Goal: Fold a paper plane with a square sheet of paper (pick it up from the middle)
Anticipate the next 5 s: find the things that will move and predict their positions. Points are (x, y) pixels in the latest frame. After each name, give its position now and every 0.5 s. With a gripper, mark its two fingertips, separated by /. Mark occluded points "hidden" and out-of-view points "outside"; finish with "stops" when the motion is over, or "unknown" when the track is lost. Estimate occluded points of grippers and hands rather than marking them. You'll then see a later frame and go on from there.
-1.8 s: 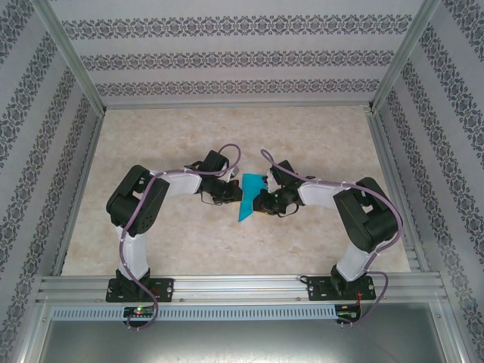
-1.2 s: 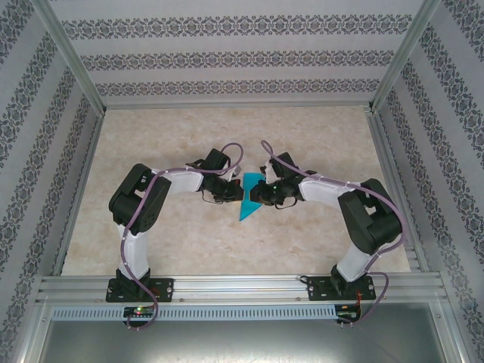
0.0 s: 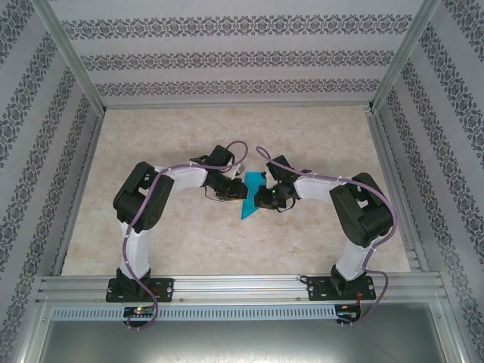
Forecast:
robot's left gripper: (243, 199)/(246, 198) (238, 191)/(245, 191) (246, 209)/(251, 209) (245, 213)/(250, 214) stops
robot's right gripper: (257, 205)/(259, 206) (256, 206)/(258, 206) (256, 206)/(258, 206) (255, 206)/(257, 206) (255, 206)/(257, 206) (256, 205)/(258, 205) (253, 201)/(254, 202) (257, 202)/(258, 202) (269, 196)/(270, 197) (265, 192)/(266, 192) (257, 201)/(258, 201)

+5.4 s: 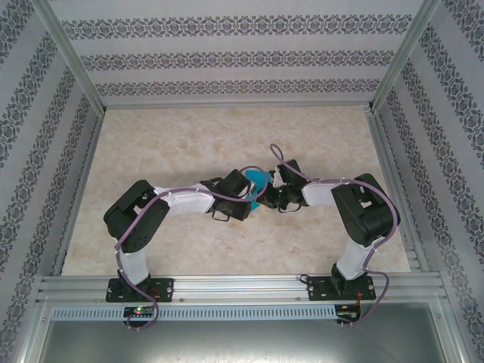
robot's left gripper: (242, 213)/(245, 214) (240, 214)/(243, 216) (232, 220)/(234, 222) (239, 213)/(243, 215) (246, 206)/(251, 209) stops
robot's right gripper: (257, 201)/(258, 201) (257, 201)/(258, 201) (258, 200)/(259, 200) (261, 196)/(264, 197) (269, 193)/(276, 197) (268, 196)/(275, 201) (267, 198)/(273, 202) (264, 195)/(270, 199) (264, 193)/(270, 197) (260, 192)/(263, 194) (261, 193)/(261, 193)

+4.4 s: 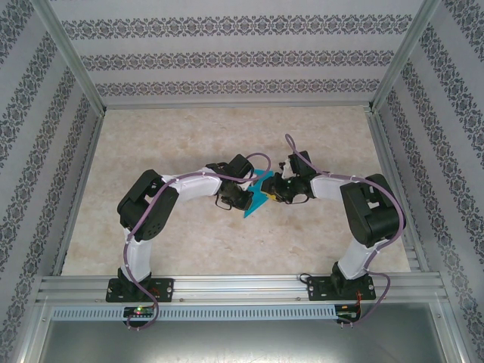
robot's left gripper: (245, 206)/(247, 206) (244, 205)/(249, 207) (239, 197)/(247, 201) (248, 199)/(251, 199) stops
robot's right gripper: (261, 191)/(265, 194) (261, 193)/(261, 193) (263, 195)/(263, 195) (263, 195)/(263, 195) (262, 195)/(262, 196) (258, 192)/(258, 192) (255, 190)/(259, 193) (256, 198)/(260, 201) (258, 203)/(259, 203) (255, 201)/(256, 201) (253, 199)/(256, 201)

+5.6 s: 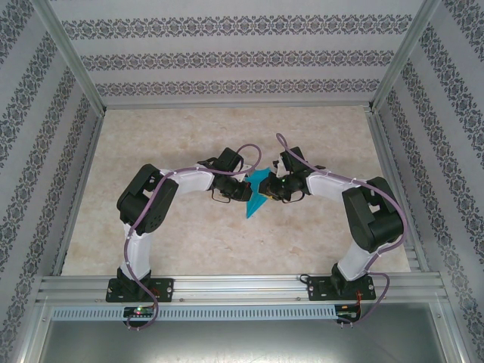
robot's right gripper: (259, 192)/(262, 194) (261, 192)/(261, 192) (256, 193)/(256, 193) (253, 192)/(253, 192) (251, 191)/(251, 191) (252, 191)/(252, 191) (252, 193)/(252, 193) (250, 194)/(250, 194) (249, 195)/(249, 195) (245, 194)/(246, 194) (245, 194)/(245, 194)

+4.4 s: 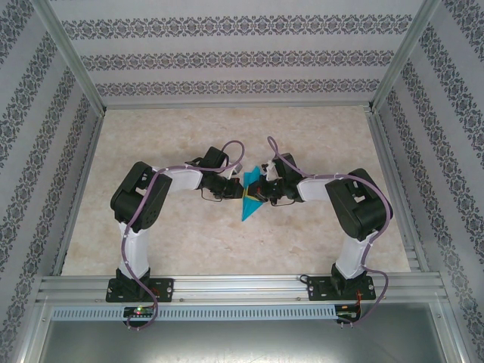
robot's left gripper: (243, 197)/(244, 197) (243, 197)/(243, 197) (242, 196)/(243, 196) (243, 192)/(244, 192) (239, 194)/(245, 194) (241, 207)/(248, 208) (241, 209)/(248, 210) stops
robot's right gripper: (246, 195)/(246, 195) (245, 194)/(245, 194) (247, 198)/(247, 198) (247, 199)/(247, 199) (247, 199)/(247, 199) (246, 197)/(246, 197) (247, 197)/(247, 197) (247, 196)/(247, 196) (249, 194)/(251, 196) (258, 191)/(261, 194) (261, 184)/(265, 187)

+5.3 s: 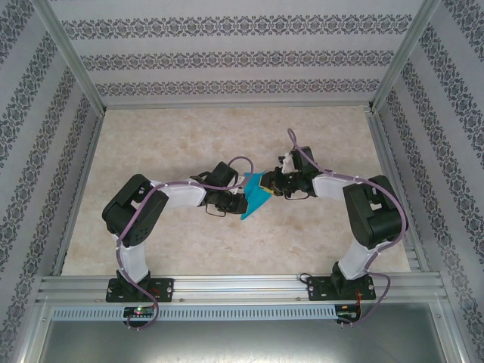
robot's left gripper: (244, 210)/(246, 210) (244, 210)/(246, 211) (243, 210)/(247, 211) (240, 206)/(247, 207) (239, 199)/(247, 200) (240, 202)/(246, 202) (240, 202)/(243, 202) (240, 202)/(243, 202) (240, 202)/(242, 203) (239, 203)/(243, 203) (241, 194)/(245, 195)
robot's right gripper: (259, 185)/(262, 187) (249, 187)/(251, 188) (247, 190)/(248, 191) (245, 190)/(246, 191) (244, 190)/(246, 190) (244, 189)/(245, 190) (243, 186)/(245, 188) (248, 187)/(249, 189) (245, 195)/(246, 196) stops

